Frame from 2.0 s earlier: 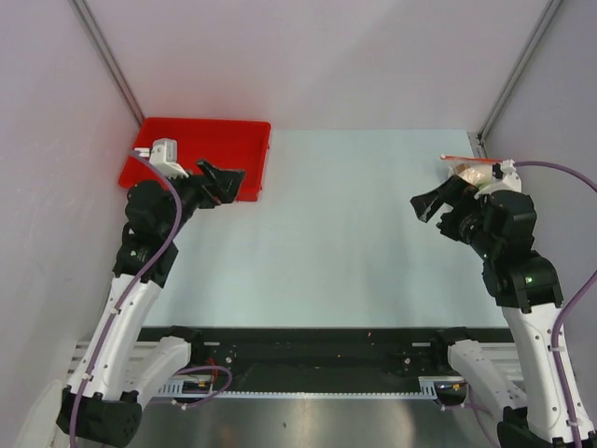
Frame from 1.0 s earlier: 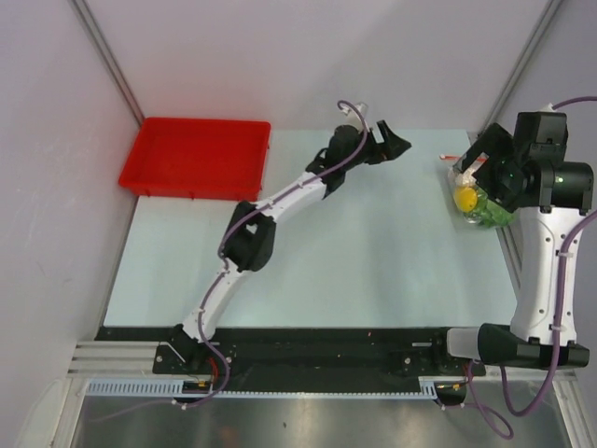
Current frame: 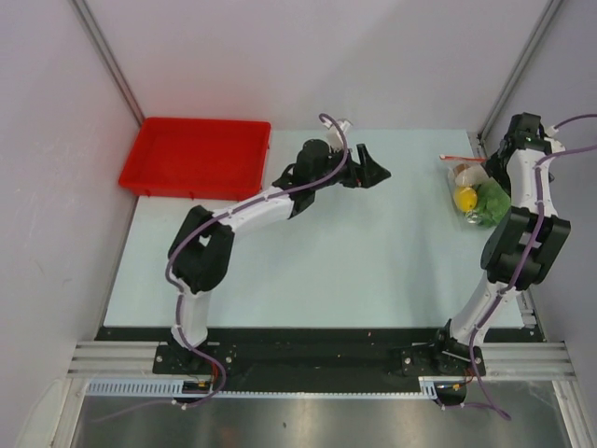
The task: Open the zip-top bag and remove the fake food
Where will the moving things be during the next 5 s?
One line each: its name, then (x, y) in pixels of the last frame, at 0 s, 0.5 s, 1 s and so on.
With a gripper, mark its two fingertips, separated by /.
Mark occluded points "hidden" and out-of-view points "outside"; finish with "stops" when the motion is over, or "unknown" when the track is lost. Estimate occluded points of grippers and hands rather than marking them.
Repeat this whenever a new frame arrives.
clear zip-top bag of fake food with red zipper: (478, 191) (462, 192) (443, 182) (430, 189) (451, 196) (467, 199) (455, 201) (418, 212) (385, 218) stops
orange and green fake mango: hidden hidden (451, 157) (442, 167) hidden hidden (473, 177) (435, 188) (403, 195) stops
robot's left gripper: (371, 172)/(390, 174) (355, 193)/(373, 200) (338, 211)/(358, 215) (322, 214)/(341, 214) (324, 220)/(341, 217) (332, 226)/(349, 225) (333, 225)/(350, 225) (343, 216)/(356, 210) (329, 208)/(339, 202) (337, 190)/(347, 182) (342, 188)/(347, 184)
robot's right gripper: (493, 177)/(514, 201) (465, 181)/(489, 198) (391, 204)/(419, 215) (358, 216)/(386, 228) (404, 184)/(427, 207) (484, 184)/(499, 211) (470, 177)/(493, 196) (407, 197)/(431, 213) (394, 202)/(418, 221) (412, 192)/(432, 213) (407, 194)/(427, 214)

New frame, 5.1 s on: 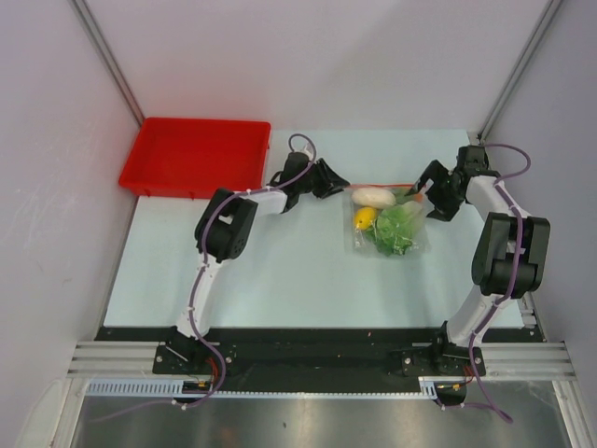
clear zip-top bag of fake food with red zipper: (385, 218) (388, 218) (373, 206) (371, 211) (370, 217) (370, 219) (367, 219) (361, 212) (359, 207) (359, 210) (355, 215)
brown fake kiwi: hidden hidden (362, 182) (364, 190) (364, 196) (363, 201) (361, 203) (359, 194) (357, 190) (356, 198) (353, 202)
orange and green fake mango: (407, 196) (407, 197) (387, 180) hidden hidden hidden hidden hidden (386, 203) (385, 222) (381, 224)
robot's left gripper: (343, 188)/(348, 184) (352, 177)/(352, 177) (361, 155)/(361, 155) (365, 169)/(365, 169) (372, 174)/(372, 174) (371, 175)/(371, 175) (367, 174)/(367, 174) (342, 154)/(358, 159) (335, 169)/(353, 177) (350, 174)/(360, 189) (356, 182)/(356, 182)
robot's right gripper: (407, 195)/(427, 214) (406, 190)/(429, 205) (389, 159)/(409, 160) (377, 174)/(389, 152) (366, 179)/(372, 155) (362, 189)/(364, 167) (354, 186)/(354, 186) (359, 182)/(359, 182) (364, 177)/(364, 177) (364, 189)/(364, 189) (361, 190)/(361, 190)

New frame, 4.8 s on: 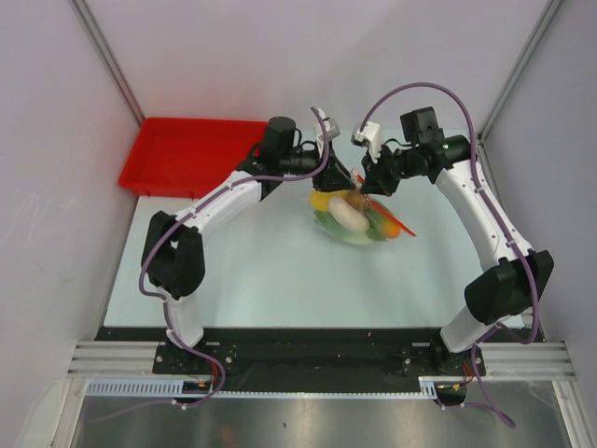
clear zip-top bag of fake food with red zipper: (357, 213) (350, 217) (353, 221) (352, 221) (350, 222) (350, 222) (349, 223) (348, 223) (347, 220) (351, 226) (353, 230)
brown fake kiwi: (354, 201) (352, 205) (355, 208) (355, 208) (353, 209) (352, 208) (352, 209) (352, 209) (351, 209) (354, 215) (356, 219)
orange and green fake mango: (383, 224) (376, 225) (380, 227) (380, 227) (378, 226) (378, 225) (377, 224) (377, 222) (375, 224) (378, 233) (379, 239)
robot's left gripper: (354, 180)/(356, 186) (349, 189)/(349, 189) (353, 189)/(353, 189) (353, 190)/(353, 190) (351, 191)/(351, 191) (350, 190)/(350, 190) (350, 190)/(350, 190) (349, 191)/(349, 191) (348, 188)/(348, 188) (355, 195)/(355, 195) (355, 198)/(355, 198)
robot's right gripper: (362, 190)/(362, 190) (360, 196)/(370, 184) (351, 182)/(361, 173) (347, 180)/(351, 175) (347, 185)/(348, 183) (347, 190)/(350, 186) (347, 185)/(347, 185) (356, 193)/(356, 193) (361, 197)/(364, 194) (352, 187)/(356, 181) (352, 190)/(355, 183)

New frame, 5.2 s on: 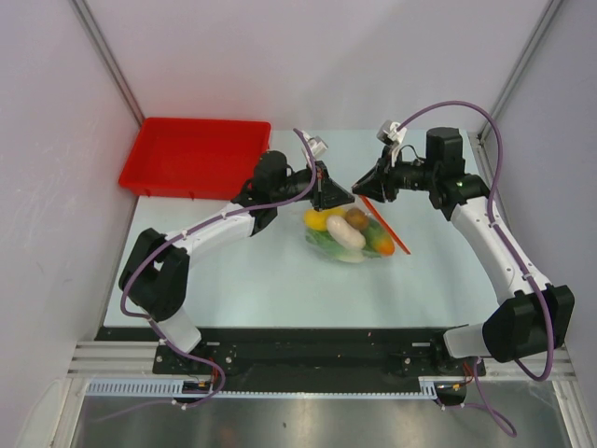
clear zip-top bag of fake food with red zipper: (353, 231) (352, 232) (351, 232) (351, 232) (351, 233) (351, 233) (351, 233) (349, 229) (346, 220) (341, 207) (337, 200)
brown fake kiwi: (355, 219) (354, 221) (353, 221) (353, 222) (354, 223) (354, 224) (354, 224) (350, 219) (345, 208) (339, 198) (337, 193)
orange and green fake mango: (379, 239) (378, 241) (378, 241) (378, 241) (378, 242) (378, 243) (378, 243) (376, 241) (371, 234) (366, 218) (364, 203)
robot's left gripper: (355, 199)/(355, 199) (354, 195)/(358, 202) (359, 197)/(360, 199) (360, 198)/(361, 203) (359, 202)/(359, 202) (358, 203)/(358, 203) (358, 202)/(358, 202) (352, 193)/(352, 193) (332, 175)/(332, 175) (328, 164)/(328, 164) (342, 176)/(342, 176)
robot's right gripper: (353, 190)/(355, 185) (353, 189)/(353, 189) (354, 189)/(354, 189) (354, 188)/(354, 188) (354, 190)/(354, 190) (353, 195)/(354, 191) (354, 194)/(354, 194) (365, 205)/(365, 205) (390, 245)/(391, 244) (389, 250)/(399, 243) (378, 223)/(405, 217)

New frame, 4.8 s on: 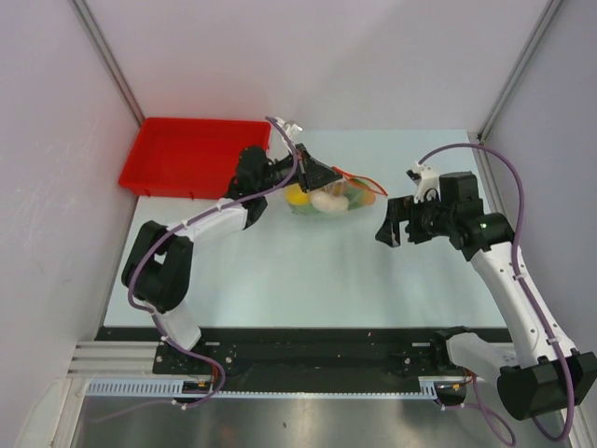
clear zip-top bag of fake food with red zipper: (333, 194) (346, 214) (342, 218) (344, 220) (352, 222) (363, 228) (357, 235) (346, 236) (345, 237) (346, 238) (352, 236)
brown fake kiwi: (335, 189) (343, 203) (341, 207) (342, 210) (352, 213) (365, 219) (356, 225) (348, 227) hidden hidden hidden
orange and green fake mango: (361, 194) (370, 225) (371, 224) (372, 227) (374, 238) (378, 251) (373, 254) (358, 251) (352, 251) (351, 251) (361, 250)
robot's left gripper: (341, 173)/(341, 173) (342, 180)/(342, 180) (342, 184)/(342, 184) (344, 188)/(344, 188) (345, 190)/(345, 190) (346, 171)/(359, 176) (357, 203)/(363, 204) (339, 221)/(354, 223) (324, 224)/(350, 226) (325, 223)/(351, 226) (342, 222)/(361, 225)
robot's right gripper: (378, 235)/(405, 229) (376, 204)/(392, 195) (370, 207)/(384, 196) (373, 207)/(383, 199) (372, 214)/(372, 214) (398, 229)/(398, 229) (369, 230)/(369, 230) (358, 226)/(358, 226) (354, 226)/(354, 226) (356, 226)/(356, 226) (374, 222)/(374, 222)

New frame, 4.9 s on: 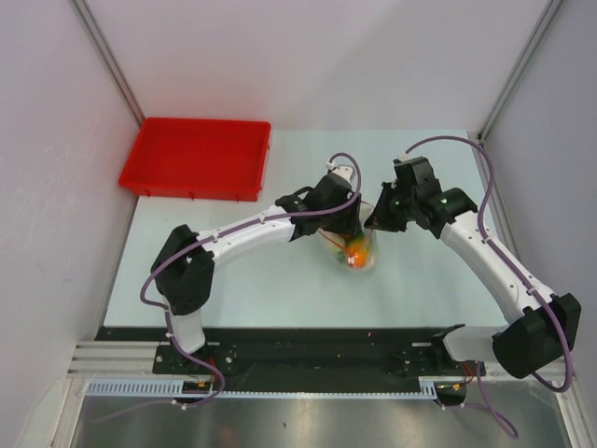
clear zip-top bag of fake food with red zipper: (348, 238) (366, 231) (400, 234) (415, 240) (410, 242) stops
brown fake kiwi: hidden (374, 217) (323, 175) hidden hidden (250, 161) hidden (250, 161) stops
orange and green fake mango: (355, 251) (380, 248) (408, 247) (414, 241) (406, 234) (404, 234) (404, 235) (400, 240) (399, 241) (402, 241) (389, 223)
robot's left gripper: (339, 223)/(358, 227) (357, 215)/(375, 221) (326, 158)/(342, 166) (236, 144)/(253, 138) (234, 155)/(248, 147) (233, 159)/(255, 147) (285, 159)/(303, 158) (391, 217)/(401, 231) (394, 230)/(405, 254) (389, 231)/(395, 245) (388, 231)/(395, 250)
robot's right gripper: (367, 224)/(367, 224) (387, 223)/(387, 223) (423, 218)/(423, 218) (430, 222)/(430, 222) (428, 221)/(428, 221) (425, 221)/(425, 221) (427, 223)/(427, 223) (419, 225)/(419, 225) (418, 225)/(418, 225) (419, 226)/(419, 226) (424, 223)/(424, 223)

